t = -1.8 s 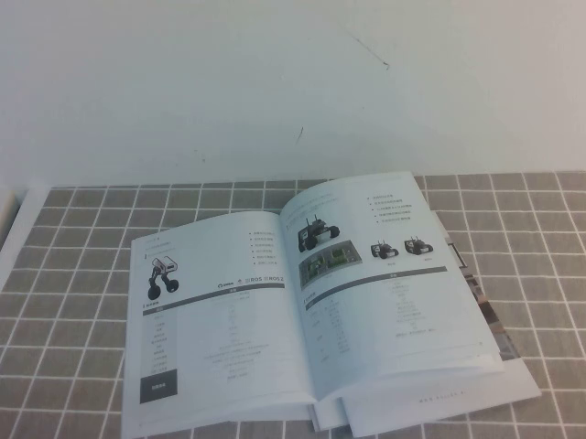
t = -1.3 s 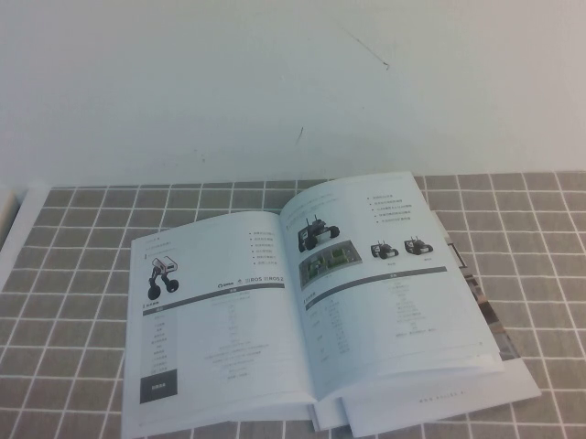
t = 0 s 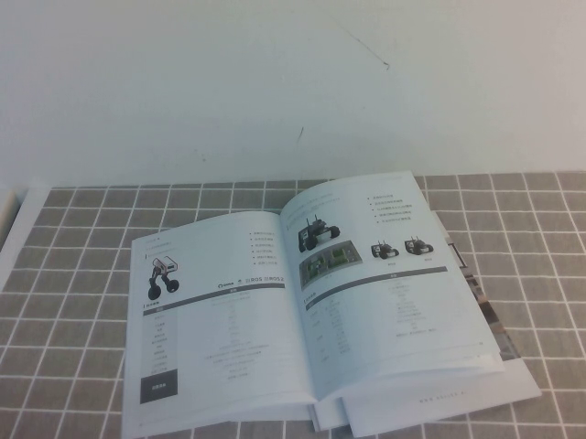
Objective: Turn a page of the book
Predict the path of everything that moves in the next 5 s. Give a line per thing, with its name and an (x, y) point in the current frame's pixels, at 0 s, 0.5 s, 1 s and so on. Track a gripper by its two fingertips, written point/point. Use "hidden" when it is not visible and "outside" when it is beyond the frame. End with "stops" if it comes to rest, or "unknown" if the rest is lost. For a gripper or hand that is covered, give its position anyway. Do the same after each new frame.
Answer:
open book: (316, 309) (316, 309) (316, 309) (316, 309) (316, 309) (316, 309) (316, 309) (316, 309) (324, 316) (331, 321) (331, 319)
robot's left gripper: outside outside outside outside outside (37, 283)/(37, 283) (166, 291)/(166, 291) (242, 265)/(242, 265) (267, 290)/(267, 290) (273, 310)/(273, 310) (258, 298)/(258, 298)
robot's right gripper: outside outside outside outside outside outside (532, 298)/(532, 298) (401, 261)/(401, 261) (446, 339)/(446, 339) (478, 304)/(478, 304) (462, 315)/(490, 304)

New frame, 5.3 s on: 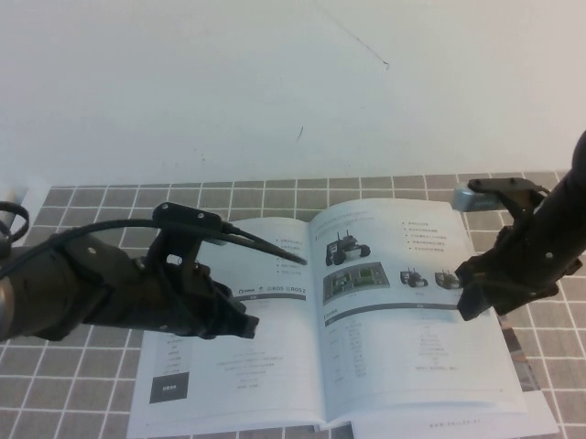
robot's left gripper: (230, 289)/(230, 289) (223, 309)/(223, 309) (224, 313)/(224, 313) (223, 310)/(223, 310) (222, 309)/(222, 309) (221, 308)/(221, 308) (221, 308)/(221, 308) (222, 307)/(222, 307) (241, 263)/(241, 263) (294, 291)/(294, 291) (273, 294)/(273, 294)
robot's right gripper: (465, 310)/(494, 306) (449, 305)/(477, 303) (468, 304)/(497, 303) (458, 299)/(486, 298) (451, 320)/(477, 319) (435, 308)/(457, 308) (398, 280)/(415, 285) (382, 257)/(395, 264) (374, 241)/(386, 250) stops

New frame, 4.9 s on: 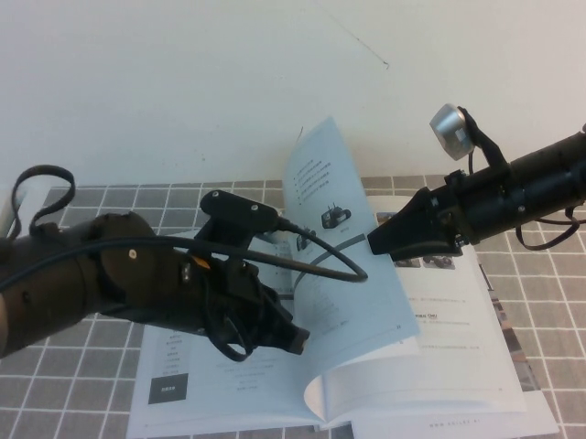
robot's left gripper: (279, 294)/(279, 294) (324, 336)/(324, 336) (391, 400)/(391, 400) (434, 412)/(434, 412) (454, 384)/(454, 384) (412, 349)/(412, 349) (394, 341)/(394, 341) (394, 340)/(394, 340) (393, 340)/(393, 340) (338, 335)/(338, 335) (283, 340)/(283, 340)
robot's right gripper: (375, 242)/(386, 250) (375, 241)/(387, 248) (375, 240)/(387, 246) (365, 215)/(375, 225) (364, 214)/(373, 225) (363, 215)/(372, 225) (363, 214)/(372, 224) (377, 179)/(388, 182) (423, 291)/(425, 291) (437, 317)/(437, 317) (446, 320)/(446, 320)

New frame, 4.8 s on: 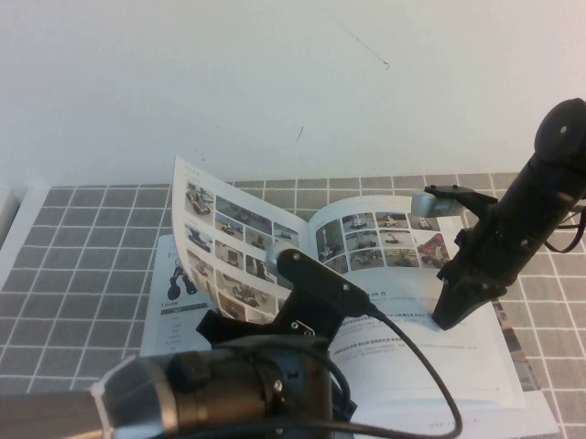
robot's left gripper: (288, 343)/(288, 343) (269, 337)/(269, 337) (273, 351)/(273, 351) (283, 261)/(283, 261) (257, 288)/(257, 288) (268, 306)/(268, 306) (243, 213)/(243, 213) (66, 180)/(66, 180) (21, 355)/(21, 355) (81, 359)/(81, 359) (81, 359)/(81, 359)
robot's right gripper: (443, 319)/(443, 319) (451, 322)/(451, 322) (452, 337)/(452, 337) (450, 342)/(450, 342) (447, 339)/(447, 339) (440, 334)/(440, 333) (476, 234)/(476, 234) outside outside outside outside

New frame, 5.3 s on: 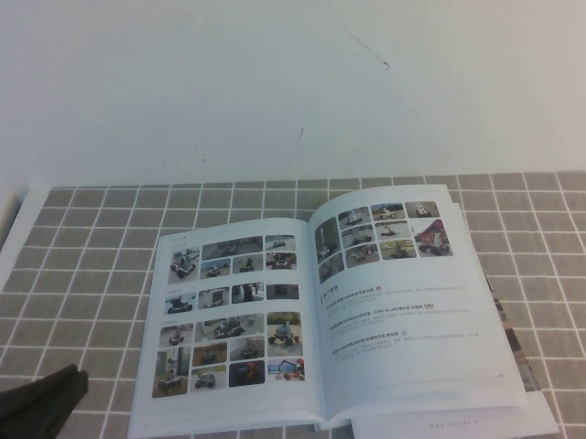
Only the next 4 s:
robot's left gripper: (83, 361)/(83, 361) outside outside outside stops

